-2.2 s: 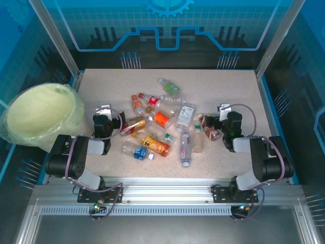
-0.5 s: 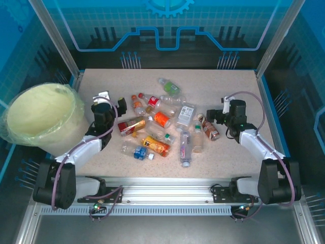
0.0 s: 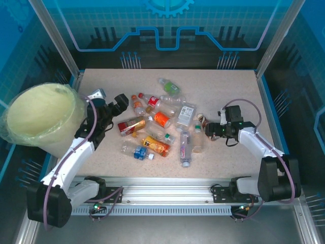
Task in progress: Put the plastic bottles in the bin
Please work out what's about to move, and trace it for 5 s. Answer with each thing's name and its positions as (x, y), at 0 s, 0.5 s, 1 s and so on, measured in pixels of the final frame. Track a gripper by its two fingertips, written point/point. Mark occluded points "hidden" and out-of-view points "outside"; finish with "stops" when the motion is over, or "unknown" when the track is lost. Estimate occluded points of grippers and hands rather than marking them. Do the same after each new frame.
brown coffee bottle: (209, 128) (209, 126) (206, 117) (193, 114) (177, 117) (163, 120) (155, 116) (114, 93) hidden (57, 101) (64, 100)
robot's left gripper: (109, 105)/(123, 97) (136, 102)/(149, 96) (151, 110)/(163, 107) (158, 112)/(169, 111) (160, 115)/(171, 112) (164, 118)/(170, 117) (160, 116)/(166, 116) (116, 86)/(124, 85) (48, 73)/(59, 69) (31, 95)/(38, 88) (61, 100)/(66, 94)
robot's right gripper: (209, 130)/(224, 131) (207, 133)/(220, 134) (212, 126)/(221, 127) (188, 123)/(195, 123) (168, 130)/(175, 128) (165, 131)/(172, 130) (167, 132)/(181, 126) (187, 125)/(206, 125) (192, 120)/(211, 122) (194, 121)/(213, 123) (195, 123)/(215, 125)

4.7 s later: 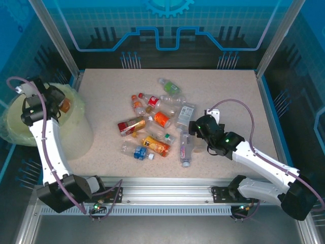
brown coffee bottle: (57, 101) (69, 100) hidden hidden hidden hidden hidden hidden hidden hidden hidden
clear bottle with green neck band: (198, 137) (198, 137) (198, 137) (198, 137) (198, 136) (202, 134) (192, 120) (184, 118) (175, 115) (174, 115) (153, 106)
pale bin with plastic liner: (49, 120) (58, 117) (61, 115) stops
robot's left gripper: (49, 100)/(55, 93) (68, 99)/(73, 91) (70, 103)/(77, 91) (65, 101)/(76, 85) (63, 97)/(76, 82) (84, 86)/(97, 76) (130, 89)/(142, 84) (159, 108)/(175, 107) (167, 113)/(180, 112) (171, 112)/(180, 112) (153, 104)/(164, 105)
robot's right gripper: (195, 123)/(214, 125) (195, 124)/(214, 126) (195, 125)/(214, 127) (193, 138)/(210, 140) (195, 143)/(208, 144) (199, 143)/(210, 143) (188, 130)/(198, 130) (177, 127)/(184, 125) (172, 126)/(178, 124) (172, 127)/(179, 124) (176, 126)/(191, 120)

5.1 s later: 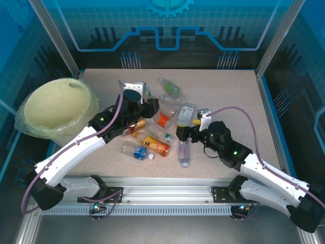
clear bottle with green neck band: (148, 104) (99, 78) (69, 70) hidden (69, 104) (71, 108) (72, 112) (72, 114) (73, 115) hidden hidden
robot's left gripper: (145, 101)/(156, 101) (94, 74)/(110, 74) (39, 78)/(54, 73) (46, 98)/(55, 88) (60, 106)/(64, 95) (65, 110)/(68, 94) (63, 105)/(68, 86) (58, 94)/(69, 78) (69, 87)/(84, 78) (86, 83)/(102, 78) (110, 82)/(127, 80)
robot's right gripper: (178, 126)/(193, 121) (183, 125)/(200, 122) (184, 125)/(201, 123) (185, 126)/(201, 123) (188, 126)/(204, 123) (195, 131)/(212, 131) (194, 142)/(210, 143) (179, 152)/(197, 151) (174, 160)/(191, 158) (180, 161)/(193, 160) (182, 157)/(192, 157)

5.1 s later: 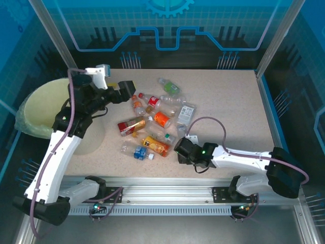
clear bottle with purple label: (184, 144) (182, 133) (180, 121) (173, 118) (171, 117) (160, 116) (124, 96) (87, 85) (63, 86) hidden hidden
robot's left gripper: (116, 84)/(133, 83) (146, 100)/(162, 100) (169, 108)/(182, 109) (173, 108)/(183, 107) (171, 106)/(178, 106) (156, 104)/(165, 104) (121, 83)/(130, 82) (74, 70)/(87, 67) (36, 84)/(48, 78) (21, 103)/(32, 96) (20, 112)/(33, 103)
robot's right gripper: (182, 155)/(192, 155) (184, 133)/(192, 133) (180, 132)/(185, 130) (170, 133)/(174, 131) (167, 135)/(176, 129) (173, 135)/(185, 129) (178, 130)/(193, 126) (180, 130)/(195, 125) (182, 128)/(197, 124) (185, 126)/(201, 122) (187, 126)/(203, 122)

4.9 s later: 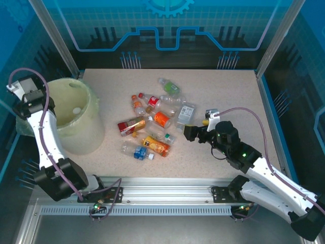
square clear bottle with white label: (185, 117) (185, 117) (185, 117) (185, 117) (185, 117) (185, 117) (196, 127) (196, 129) (196, 129) (196, 127) (192, 121)
unlabelled clear bottle with white cap: (174, 100) (174, 100) (174, 100) (174, 100) (174, 100) (174, 100) (177, 102) stops
robot's left gripper: (21, 111)/(33, 103) (19, 118)/(37, 103) (20, 126)/(34, 106) (36, 129)/(47, 109) (30, 125)/(41, 104) (27, 124)/(40, 103) (35, 115)/(48, 95) (48, 106)/(62, 88) (51, 103)/(63, 85) (63, 97)/(76, 81) (98, 85)/(112, 76)
robot's right gripper: (186, 125)/(202, 122) (188, 127)/(204, 125) (191, 126)/(208, 125) (189, 127)/(206, 127) (181, 119)/(198, 122) (181, 120)/(198, 124) (193, 132)/(211, 135) (187, 131)/(205, 132) (186, 136)/(204, 136) (187, 135)/(202, 135) (186, 130)/(201, 129)

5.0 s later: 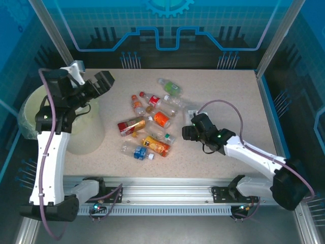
square clear bottle with white label: (192, 121) (177, 116) (166, 115) (162, 113) (152, 107) (124, 94) (85, 84) (61, 89) (62, 104) hidden hidden
robot's left gripper: (97, 85)/(112, 76) (132, 87)/(148, 85) (151, 103)/(166, 102) (160, 107)/(168, 106) (147, 101)/(156, 100) (114, 89)/(124, 86) (72, 79)/(85, 74) (39, 88)/(53, 81) (58, 109)/(69, 102) (67, 111)/(80, 102) (64, 104)/(80, 92)
robot's right gripper: (186, 130)/(201, 129) (171, 128)/(184, 123) (162, 126)/(174, 119) (158, 126)/(170, 118) (160, 131)/(174, 117) (174, 126)/(192, 116) (180, 122)/(199, 114) (183, 121)/(202, 115) (187, 121)/(206, 116) (187, 122)/(206, 118) (188, 123)/(206, 120)

